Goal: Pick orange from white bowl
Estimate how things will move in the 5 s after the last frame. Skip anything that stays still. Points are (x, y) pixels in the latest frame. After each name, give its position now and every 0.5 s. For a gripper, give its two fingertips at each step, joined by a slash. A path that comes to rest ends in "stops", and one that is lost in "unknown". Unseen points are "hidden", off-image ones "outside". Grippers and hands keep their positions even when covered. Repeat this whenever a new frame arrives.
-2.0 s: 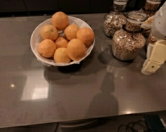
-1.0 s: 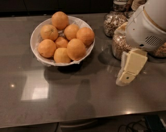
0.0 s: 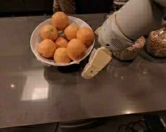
robot gripper with cream fingers: (85, 77)/(95, 32) (72, 71)/(89, 30) (73, 70)/(89, 31) (73, 65)/(88, 32) (73, 61)/(87, 34) (70, 60)/(84, 35) (68, 59)/(81, 37) (68, 58)/(81, 37) (67, 58)/(80, 36) (65, 60)/(79, 36) (64, 61)/(79, 36)

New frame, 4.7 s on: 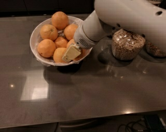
robot gripper with cream fingers: (65, 61)/(79, 36) (64, 62)/(79, 36) (65, 60)/(78, 37) (67, 57)/(78, 39) (67, 56)/(78, 39) (65, 48)/(74, 34) (56, 27)/(62, 19) (58, 30)/(64, 22) (68, 38)/(73, 29) (69, 44)/(78, 30) (71, 50)/(82, 31)

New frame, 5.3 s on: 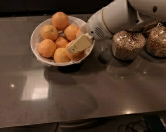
large orange: (75, 50) (75, 50) (75, 50) (75, 50) (75, 50) (75, 50) (75, 50) (75, 50) (75, 51) (74, 48) (71, 42)
robot gripper with cream fingers: (69, 51)/(82, 29) (69, 53)/(80, 33) (69, 56)/(79, 37) (67, 58)/(78, 38) (65, 61)/(78, 39) (66, 61)/(78, 39) (67, 59)/(77, 41) (67, 59)/(77, 41) (67, 59)/(77, 42) (66, 57)/(77, 39) (62, 50)/(74, 30)

